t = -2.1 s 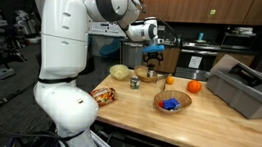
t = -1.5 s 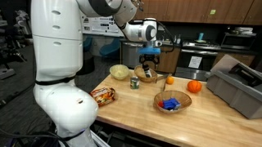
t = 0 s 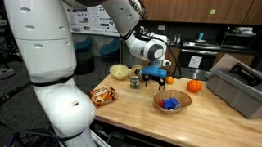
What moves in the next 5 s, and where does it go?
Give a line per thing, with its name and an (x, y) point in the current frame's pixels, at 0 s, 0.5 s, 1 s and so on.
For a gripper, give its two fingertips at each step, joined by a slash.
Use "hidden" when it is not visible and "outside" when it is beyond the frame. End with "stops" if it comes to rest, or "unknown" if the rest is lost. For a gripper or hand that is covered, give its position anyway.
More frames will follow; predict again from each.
gripper: (159, 90)/(147, 86) (159, 90)/(147, 86) (159, 90)/(147, 86) (159, 90)/(146, 87) (161, 91)/(148, 88) (167, 91)/(153, 88) (171, 84)/(157, 82) (170, 82)/(156, 80) (171, 88)/(157, 85) (177, 87)/(163, 83) (170, 73)/(158, 70)

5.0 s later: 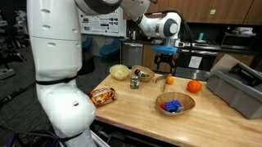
gripper: (170, 73)/(158, 70) (167, 74)/(156, 70) (166, 80)/(156, 75) (162, 85)/(154, 78) (168, 82)/(159, 76) (162, 85)/(156, 79) (156, 89)/(150, 82) stops

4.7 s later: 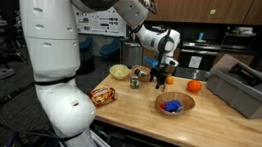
gripper: (156, 89)/(151, 82) (156, 89)/(151, 82) (156, 89)/(151, 82) (156, 89)/(151, 82) (156, 89)/(151, 82) (156, 89)/(151, 82) (156, 89)/(151, 82) (164, 89)/(158, 82) (171, 90)/(164, 83) (167, 94)/(162, 88) (166, 96)/(161, 89)

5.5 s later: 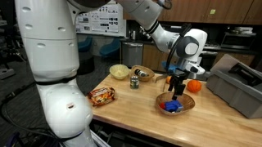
brown wicker basket: (175, 103) (175, 103) (175, 103) (175, 103) (175, 103) (175, 105) (175, 107) (175, 110) (175, 110) (175, 110) (172, 105)
blue and red toy: (172, 106) (172, 106) (172, 107) (172, 106) (172, 105) (171, 107) (171, 109) (171, 112) (171, 111) (171, 111) (169, 107)
gripper: (172, 99)/(168, 91) (172, 103)/(169, 94) (169, 107)/(167, 98) (171, 108)/(169, 99) (173, 96)/(169, 87) (174, 91)/(169, 83) (174, 101)/(169, 92) (172, 106)/(169, 97) (172, 104)/(170, 95) (174, 100)/(171, 92) (157, 111)/(158, 103)

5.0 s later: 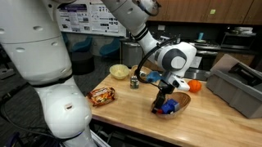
brown wicker basket: (172, 105) (171, 102) (169, 99) (169, 99) (170, 100) (170, 100) (170, 100) (169, 98) stops
blue and red toy: (169, 107) (167, 104) (166, 100) (166, 100) (167, 102) (167, 102) (166, 102) (165, 100) (166, 100) (168, 96) (172, 91)
gripper: (157, 111)/(158, 103) (152, 108)/(153, 100) (165, 94)/(162, 87) (170, 95)/(166, 88) (169, 104)/(167, 96) (169, 104)/(167, 95) (167, 104)/(165, 96) (166, 104)/(164, 97) (166, 103)/(164, 98) (169, 101)/(167, 96) (174, 95)/(171, 90)

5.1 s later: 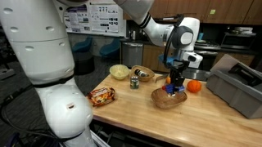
blue and red toy: (173, 89) (173, 81) (168, 76) (164, 74) (160, 74) (157, 75) (155, 79) (154, 82) (153, 86) stops
gripper: (174, 93)/(171, 88) (175, 86)/(171, 82) (171, 78)/(167, 75) (166, 76)/(162, 73) (163, 76)/(158, 73) (160, 76)/(154, 73) (157, 79)/(152, 76) (155, 84)/(150, 81) (154, 88)/(149, 84) (156, 89)/(150, 85) (158, 90)/(150, 84)

